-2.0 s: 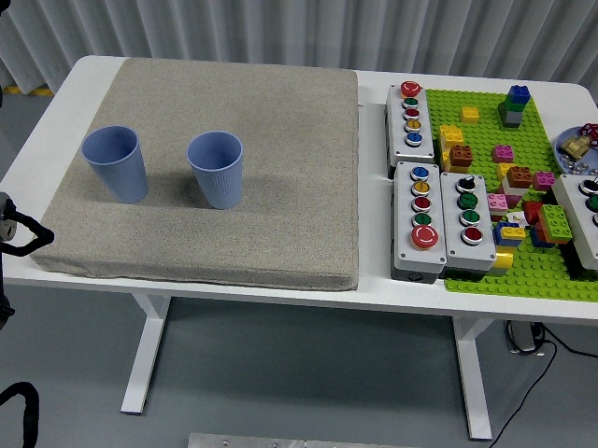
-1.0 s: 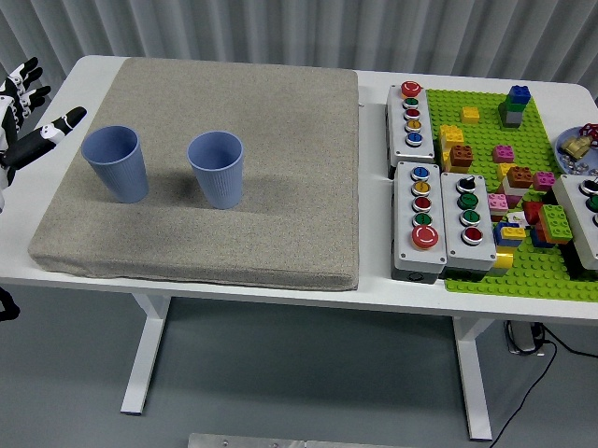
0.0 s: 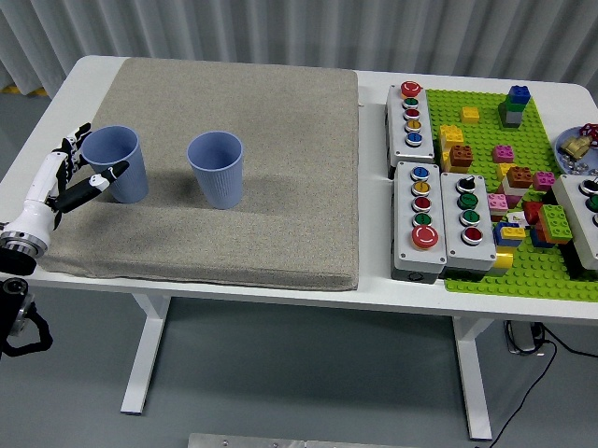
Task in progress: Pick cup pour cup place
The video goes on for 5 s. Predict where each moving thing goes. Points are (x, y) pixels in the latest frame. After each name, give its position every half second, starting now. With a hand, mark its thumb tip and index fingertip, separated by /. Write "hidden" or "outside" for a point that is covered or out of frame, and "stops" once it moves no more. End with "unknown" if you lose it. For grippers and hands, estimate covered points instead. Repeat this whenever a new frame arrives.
white and black robot hand: (127, 163)/(90, 125) (126, 161)/(92, 146) (133, 163)/(97, 146) (142, 171)/(101, 147) (144, 172)/(104, 147) (149, 168)/(114, 149) (150, 167)/(115, 149) (151, 168)/(117, 149) (149, 169)/(116, 149) (149, 169)/(118, 147) (149, 167)/(115, 141)

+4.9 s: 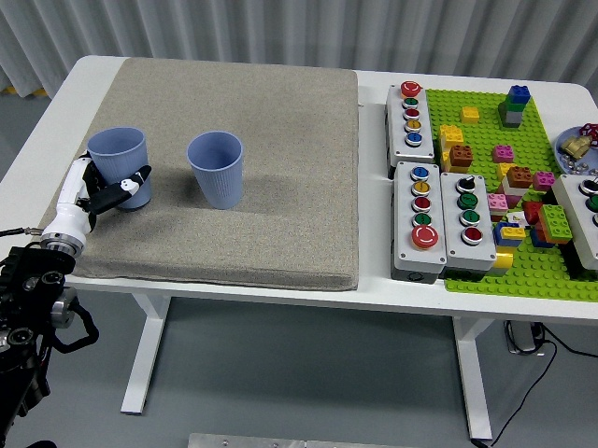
blue plastic cup: (121, 167) (117, 164) (117, 160) (114, 140) (123, 126) (148, 127) (164, 126) (167, 128) (171, 127) (168, 126) (163, 125)
white and black robot hand: (149, 167)/(117, 142) (146, 165)/(110, 136) (146, 161)/(110, 133) (146, 147)/(107, 111) (154, 143)/(115, 96) (178, 152)/(143, 93) (189, 156)/(167, 92) (188, 158)/(175, 93) (190, 158)/(180, 93) (188, 157)/(179, 91) (183, 156)/(175, 91)

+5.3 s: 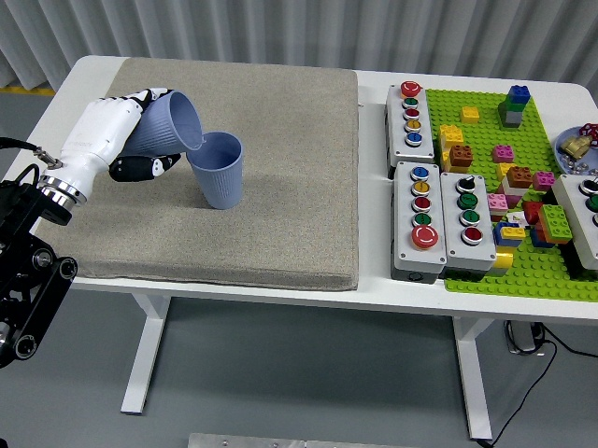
white and black robot hand: (179, 156)/(173, 91) (182, 161)/(179, 96) (184, 161)/(183, 96) (182, 158)/(182, 93) (181, 157)/(184, 92) (180, 158)/(183, 94) (181, 157)/(185, 94) (183, 155)/(188, 92) stops

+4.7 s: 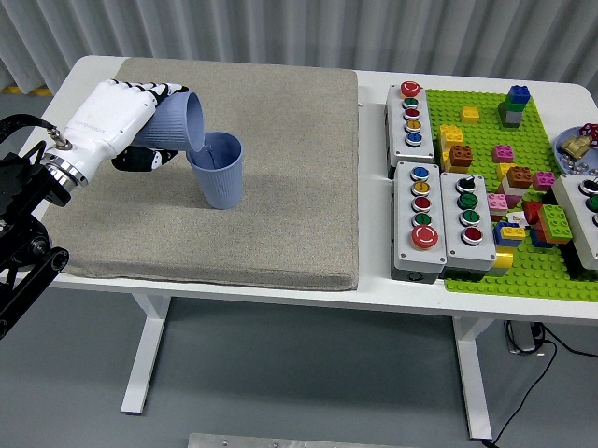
blue plastic cup: (163, 120) (165, 122) (164, 118) (169, 118) (154, 119) (150, 128) (157, 161) (144, 163) (139, 166) (139, 168) (139, 163)
white and black robot hand: (177, 150)/(188, 89) (178, 152)/(190, 91) (178, 147)/(188, 86) (184, 147)/(192, 84) (174, 147)/(168, 84) (178, 146)/(146, 97) (185, 167)/(149, 134) (173, 166)/(135, 136) (168, 168)/(130, 139) (167, 170)/(130, 141) (168, 165)/(129, 140)

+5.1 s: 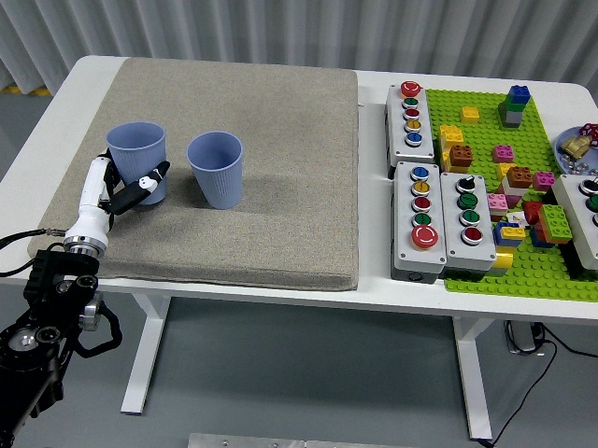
blue plastic cup: (139, 161) (139, 162) (149, 168) (154, 172) stops
white and black robot hand: (168, 163)/(129, 140) (168, 165)/(129, 144) (178, 174)/(138, 147) (182, 171)/(146, 133) (180, 169)/(143, 128) (174, 166)/(136, 120) (108, 77)/(58, 27) outside outside outside outside

